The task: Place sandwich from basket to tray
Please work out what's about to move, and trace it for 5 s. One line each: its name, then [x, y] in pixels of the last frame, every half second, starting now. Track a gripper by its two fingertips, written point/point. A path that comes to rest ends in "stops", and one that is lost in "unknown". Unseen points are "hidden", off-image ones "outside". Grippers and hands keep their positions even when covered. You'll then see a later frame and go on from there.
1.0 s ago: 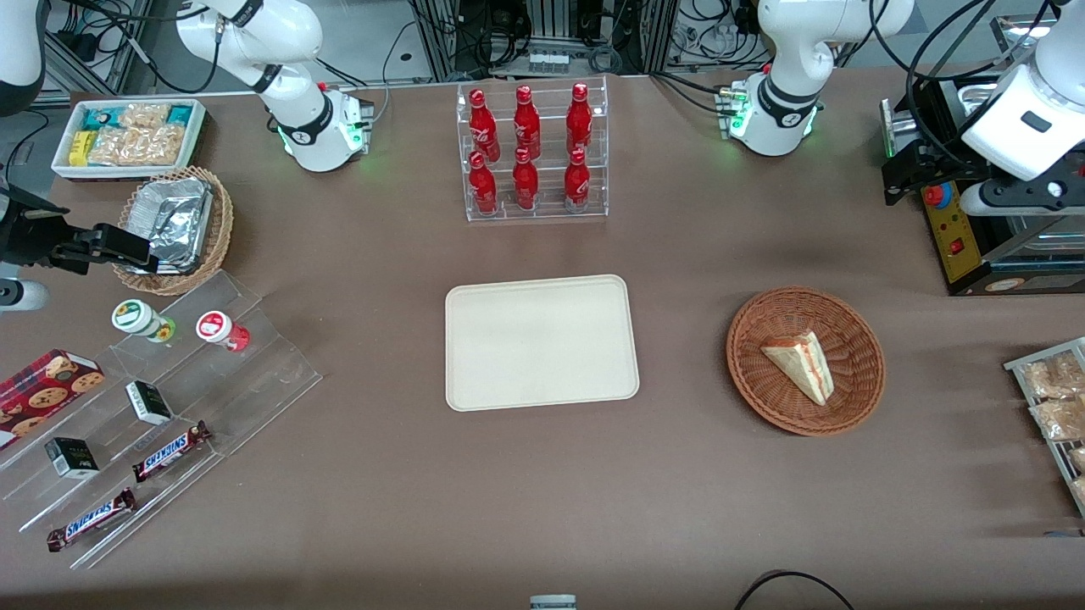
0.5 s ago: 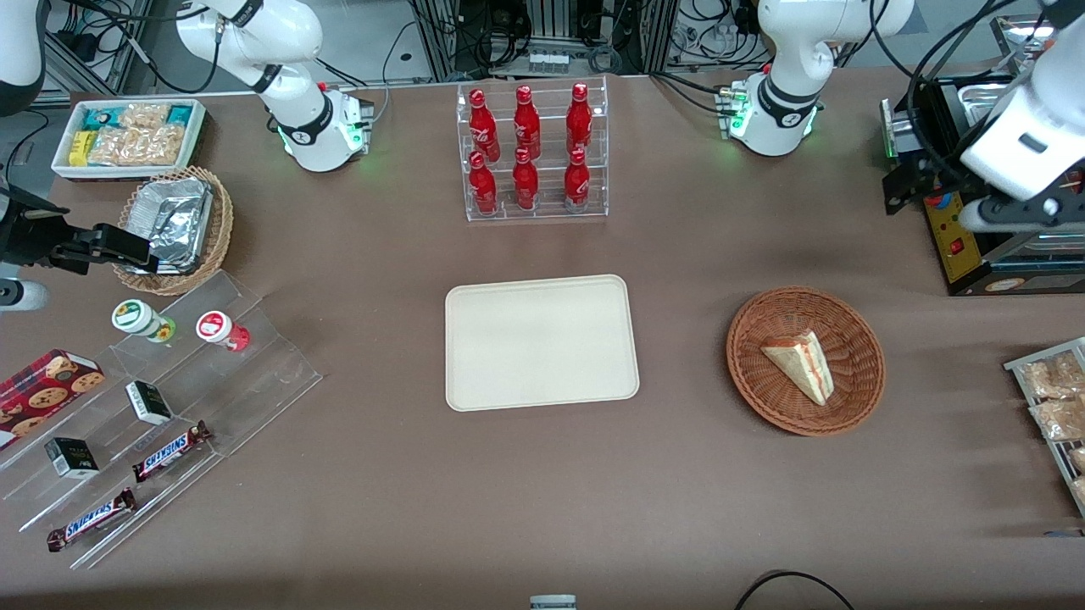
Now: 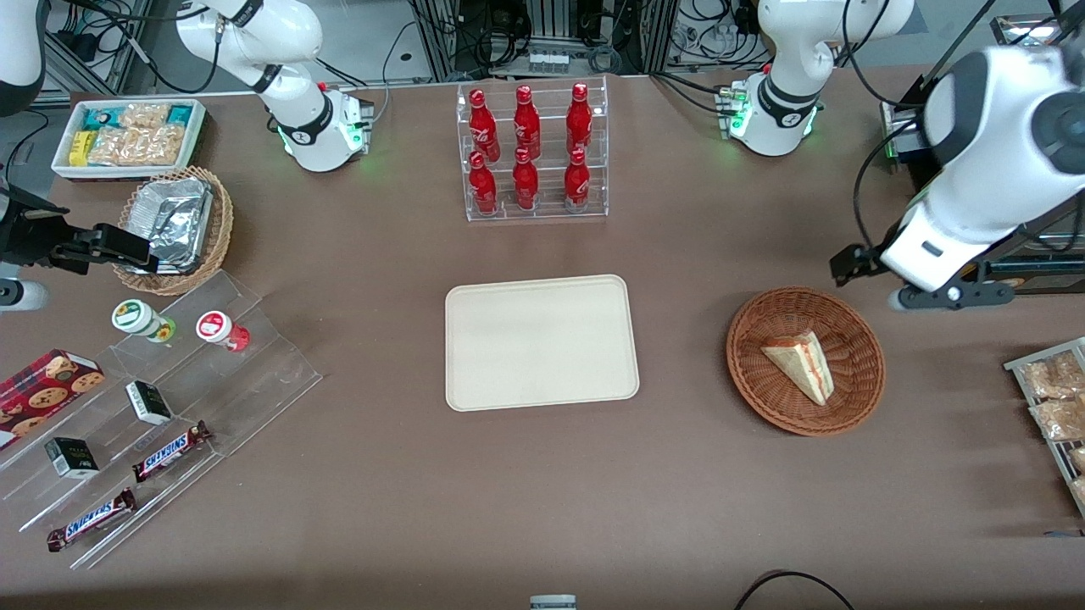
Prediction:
wrapped triangular sandwich: [802, 364] [802, 364] [802, 364] [802, 364] [802, 364] [812, 366] [768, 327] [654, 304] [567, 318] [541, 327] [540, 332]
gripper: [841, 281]/[902, 277] [811, 331]/[859, 314] [791, 348]/[834, 330] [784, 353]/[825, 335] [786, 354]/[814, 341] [801, 354]/[813, 349] [777, 298]/[786, 295] [639, 258]/[648, 258] [560, 290]/[568, 290] [537, 301]/[544, 302] [539, 310]/[546, 311]

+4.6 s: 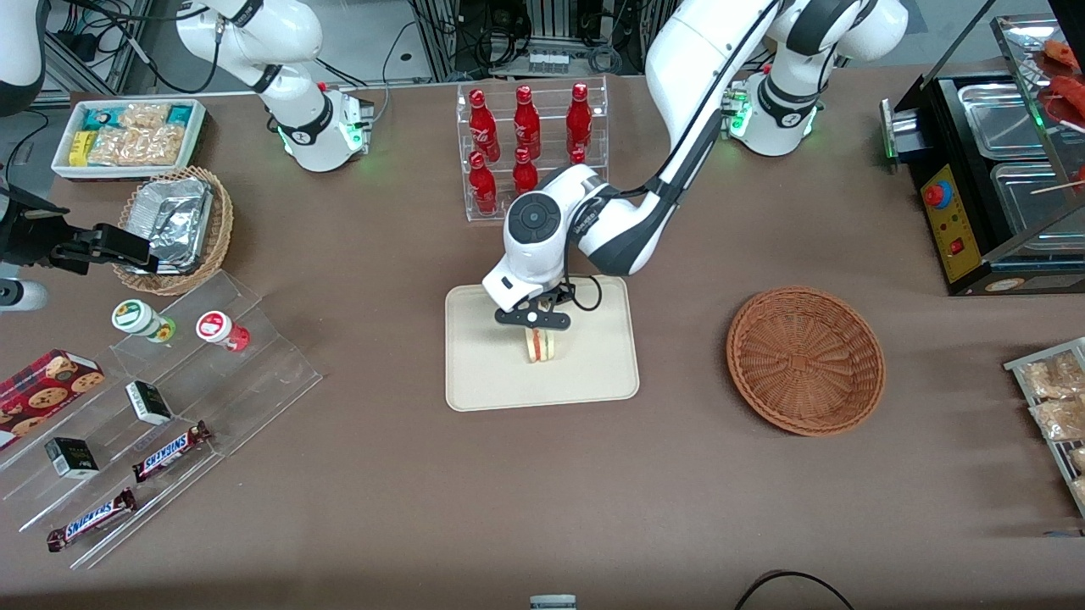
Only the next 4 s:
gripper: [536, 305]/[543, 305] [540, 311]/[547, 312] [526, 312]/[557, 314] [556, 302]/[609, 300] [678, 273]/[740, 271] [813, 233]/[881, 237] [888, 213]/[959, 219] [912, 211]/[988, 218] [909, 207]/[986, 213]

